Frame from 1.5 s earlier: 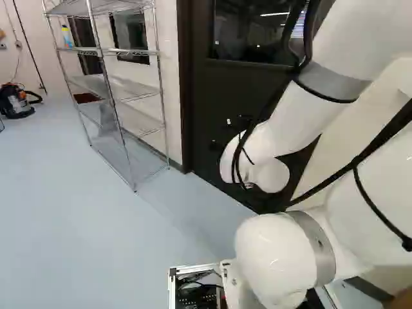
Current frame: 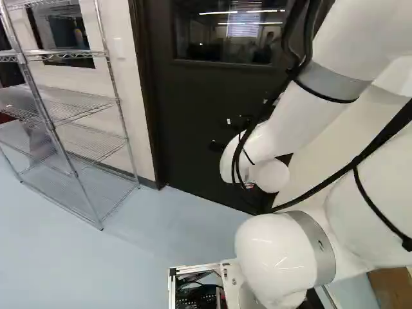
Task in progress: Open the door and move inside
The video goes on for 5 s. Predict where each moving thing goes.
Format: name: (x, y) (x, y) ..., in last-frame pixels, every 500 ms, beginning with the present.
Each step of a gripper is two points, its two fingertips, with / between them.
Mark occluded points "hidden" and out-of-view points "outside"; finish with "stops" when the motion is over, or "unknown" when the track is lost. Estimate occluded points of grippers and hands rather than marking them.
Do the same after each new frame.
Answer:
dark door with window: (229, 100) (202, 100) (175, 101) (163, 101) (171, 102) stops
robot's right gripper: (213, 140)/(241, 139) (213, 140)/(241, 139) (213, 140)/(241, 139) (213, 140)/(241, 139) (213, 140)/(241, 139) (213, 139)/(241, 138) (213, 138)/(240, 136) (213, 133)/(241, 132) (214, 125)/(241, 124) (215, 116)/(243, 116) (217, 107)/(244, 107)

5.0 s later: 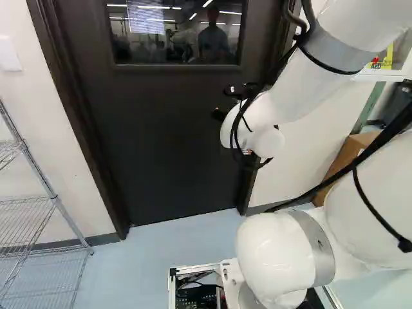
robot's right gripper: (217, 107)/(244, 107) (220, 98)/(248, 98) (220, 89)/(247, 88) (220, 88)/(247, 85) (218, 87)/(244, 83) (216, 87)/(241, 83) (216, 85)/(241, 86) (216, 90)/(240, 91) (216, 97)/(240, 98) (218, 104)/(242, 106) (221, 109)/(244, 112)

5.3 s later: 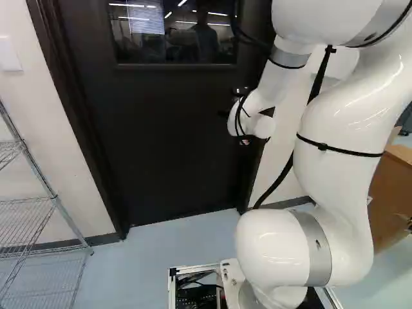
dark door with window: (170, 100) (170, 100) (169, 99) (168, 98) (166, 97) (164, 97) stops
robot's right gripper: (221, 110)/(243, 112) (219, 110)/(241, 112) (216, 108)/(237, 110) (213, 105)/(233, 107) (211, 103)/(230, 105) (207, 102)/(225, 102) (201, 102)/(218, 99) (200, 102)/(218, 99) (203, 104)/(221, 102) (204, 107)/(223, 107) (205, 112)/(225, 113)

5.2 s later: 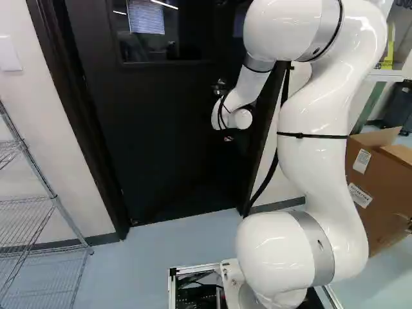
dark door with window: (161, 96) (161, 96) (161, 96) (161, 96) (161, 96) (159, 96) (160, 97) (161, 100) (166, 101) (173, 103) (179, 105)
robot's right gripper: (205, 114)/(226, 116) (209, 118)/(231, 121) (216, 121)/(239, 124) (224, 124)/(247, 128) stops

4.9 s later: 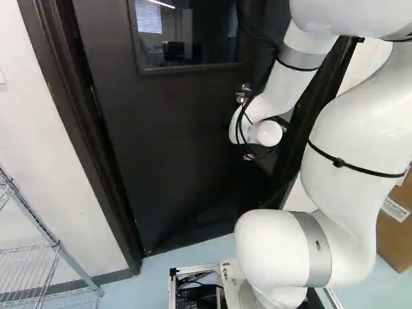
dark door with window: (178, 105) (180, 105) (181, 106) (181, 106) (181, 106) (181, 106) (179, 105) (175, 104) (170, 103) (166, 102) (161, 101)
robot's right gripper: (226, 126)/(250, 130) (226, 126)/(250, 130) (226, 126)/(249, 130) (224, 124)/(247, 128) (221, 123)/(243, 128) (216, 123)/(238, 129) (208, 122)/(230, 128) (199, 122)/(221, 127) (190, 122)/(212, 126) (181, 123)/(203, 126) (172, 123)/(194, 126)

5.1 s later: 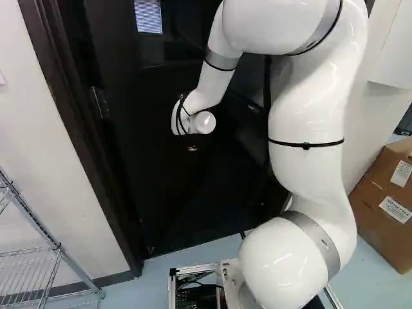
dark door with window: (160, 101) (153, 100) (146, 100) (139, 101) (132, 101) (126, 103) (120, 105) stops
robot's right gripper: (170, 124)/(193, 126) (160, 124)/(183, 126) (149, 126)/(173, 126) (143, 127)/(167, 126) (137, 128)/(162, 126) (133, 129)/(157, 126) (138, 128)/(162, 126) (148, 127)/(172, 126) (157, 127)/(181, 127) (166, 128)/(190, 128) (174, 131)/(198, 131)

